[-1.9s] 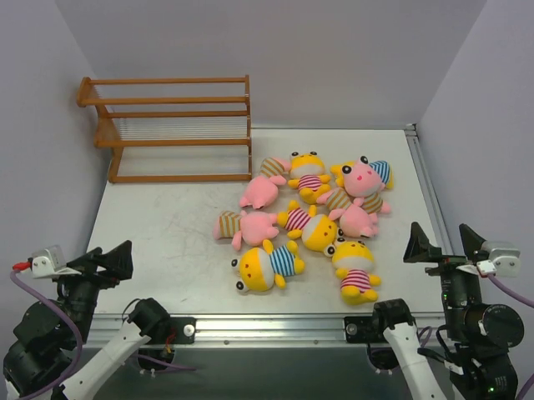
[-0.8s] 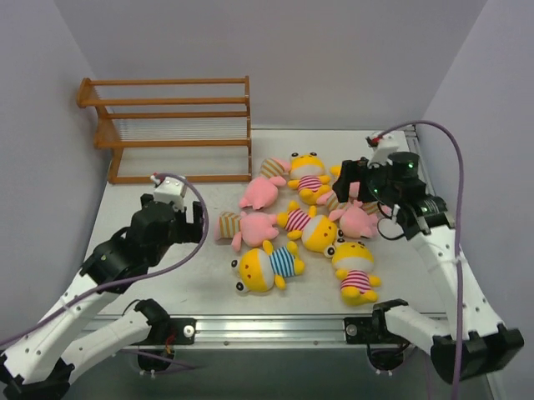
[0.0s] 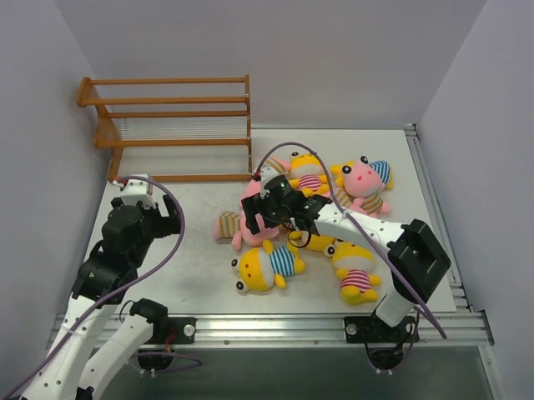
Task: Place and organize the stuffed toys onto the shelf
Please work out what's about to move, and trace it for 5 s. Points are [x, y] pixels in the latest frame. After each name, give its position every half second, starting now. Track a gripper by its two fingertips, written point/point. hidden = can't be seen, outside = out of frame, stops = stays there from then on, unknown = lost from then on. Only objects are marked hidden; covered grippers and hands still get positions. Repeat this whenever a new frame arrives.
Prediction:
pink frog plush with orange stripes: [248, 227] [248, 228] [253, 223] [258, 218] [262, 214] [261, 214] [259, 215] [257, 215] [252, 206] [250, 197] [249, 189]
robot's left gripper: [149, 210]/[181, 208] [161, 208]/[192, 210] [190, 209]/[217, 222] [213, 206]/[233, 234] [233, 204]/[245, 235] [238, 207]/[245, 235] [241, 218]/[241, 220] [238, 222]/[238, 223] [229, 217]/[229, 217] [233, 213]/[233, 214] [237, 210]/[237, 210]
robot's right gripper: [247, 225]/[268, 214] [255, 234]/[261, 231] [256, 217]/[257, 217] [266, 220]/[267, 219] [270, 220]/[271, 219] [270, 221]/[271, 221] [269, 222]/[270, 221] [265, 206]/[284, 196] [286, 192]/[311, 177] [271, 206]/[291, 189] [262, 192]/[273, 179]

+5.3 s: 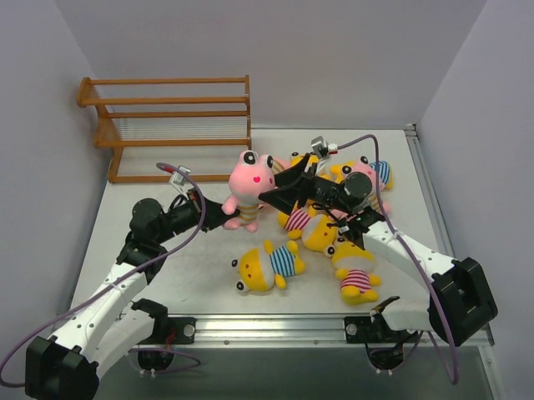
pink frog plush with orange stripes: [249, 188] [252, 188] [255, 186] [257, 185] [255, 186] [254, 186] [251, 188] [248, 190] [242, 188] [208, 182] [179, 178]
robot's left gripper: [239, 209]/[239, 209] [228, 208]/[238, 211] [208, 212]/[232, 218] [218, 213]/[246, 226] [229, 211]/[252, 222] [230, 213]/[253, 222] [231, 209]/[259, 219] [237, 214]/[255, 217] [240, 214]/[241, 214] [211, 209]/[212, 209] [185, 206]/[186, 206]
robot's right gripper: [260, 195]/[265, 181] [262, 184]/[262, 184] [263, 171]/[263, 170] [263, 180]/[264, 180] [260, 182]/[261, 182] [260, 182]/[261, 182] [255, 186]/[256, 186] [251, 187]/[252, 187] [247, 187]/[250, 187] [246, 172]/[269, 171] [274, 160]/[301, 153]

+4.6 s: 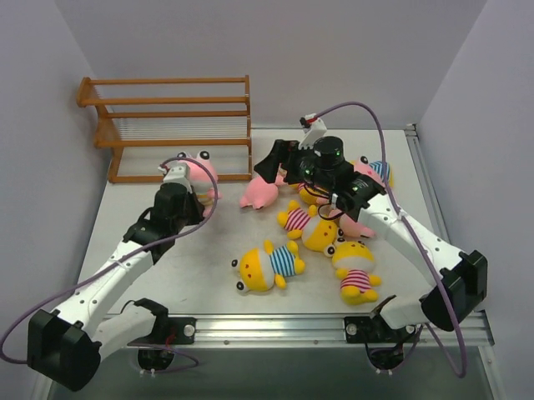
pink frog plush with orange stripes: [199, 180] [172, 178] [149, 178] [145, 174] [140, 171] [136, 167] [133, 164] stops
robot's left gripper: [202, 208]/[203, 207] [180, 206]/[180, 206] [154, 194]/[154, 194] [146, 189]/[146, 189] [138, 186]/[139, 186] [131, 182]/[136, 181] [124, 175]/[136, 174] [118, 174]/[139, 171] [114, 177]/[139, 169] [114, 191]/[133, 173] [121, 190]/[133, 171]
robot's right gripper: [255, 167]/[279, 165] [279, 158]/[307, 150] [293, 161]/[324, 151] [296, 165]/[329, 154] [298, 166]/[331, 154] [296, 167]/[328, 156] [295, 168]/[328, 156] [295, 168]/[327, 156] [294, 168]/[326, 156] stops

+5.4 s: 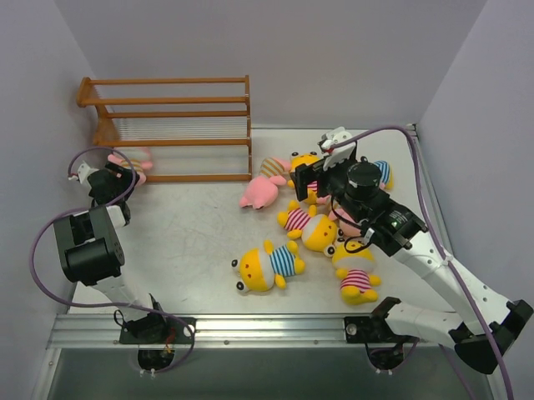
robot's left gripper: [123, 189]/[133, 171] [126, 179]/[129, 174] [126, 170]/[126, 169] [131, 169]/[131, 168] [128, 174]/[130, 165] [122, 177]/[126, 159] [110, 185]/[120, 163] [139, 188]/[166, 179] [147, 195]/[179, 194] [136, 198]/[168, 195] [135, 197]/[168, 195]
robot's right gripper: [291, 173]/[322, 158] [289, 176]/[320, 160] [288, 176]/[319, 160] [287, 175]/[317, 159] [287, 175]/[317, 159] [289, 174]/[319, 158] [292, 174]/[323, 162] [284, 178]/[314, 173] [260, 202]/[283, 188] [253, 211]/[266, 187] [263, 205]/[266, 196]

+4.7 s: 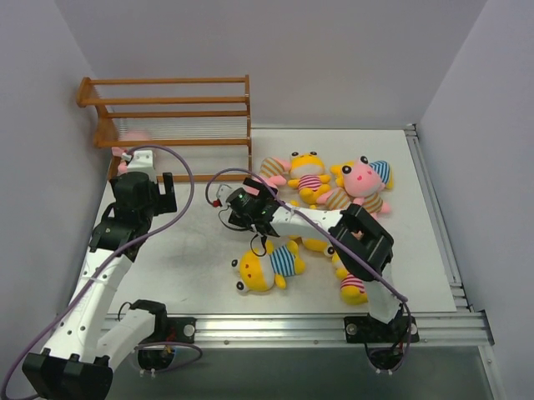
pink frog plush with orange stripes: [264, 184] [265, 184] [254, 167] [262, 168] [254, 179] [236, 197] [230, 203] [228, 200] [229, 196] stops
robot's left gripper: [135, 198]/[168, 195] [135, 197]/[168, 195] [140, 193]/[173, 192] [164, 188]/[194, 197] [193, 189]/[218, 210] [210, 190]/[231, 211] [220, 197]/[230, 208] [222, 197]/[222, 197] [223, 190]/[223, 189] [228, 191]/[228, 190] [202, 185]/[223, 184]
robot's right gripper: [257, 213]/[267, 189] [263, 199]/[263, 199] [255, 184]/[256, 182] [280, 172]/[281, 171] [266, 185]/[267, 184] [248, 208]/[248, 207] [241, 213]/[241, 212] [242, 212]/[251, 199] [243, 210]/[256, 190] [240, 202]/[245, 193] [241, 194]/[241, 193]

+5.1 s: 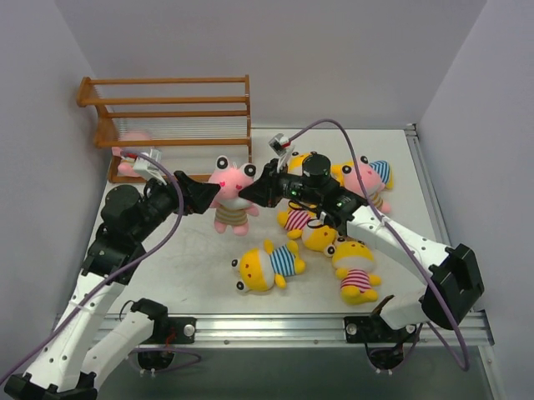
pink frog plush with orange stripes: [233, 194] [230, 190] [227, 186] [220, 186] [212, 188] [203, 190] [188, 181] [180, 171] [178, 164] [175, 158] [168, 154]
robot's left gripper: [197, 184]/[219, 185] [190, 207]/[215, 211] [196, 214]/[218, 217] [207, 212]/[220, 213] [213, 211]/[214, 211] [203, 212]/[203, 212] [183, 197]/[183, 197] [177, 190]/[177, 189] [175, 174]/[175, 174] [171, 170]/[171, 170] [165, 167]/[166, 167]
robot's right gripper: [240, 192]/[241, 191] [241, 182]/[241, 182] [238, 181]/[238, 181] [236, 182]/[236, 182] [234, 183]/[241, 185] [266, 174]/[288, 169] [307, 169]/[336, 162] [313, 171]/[343, 162] [311, 172]/[341, 164] stops

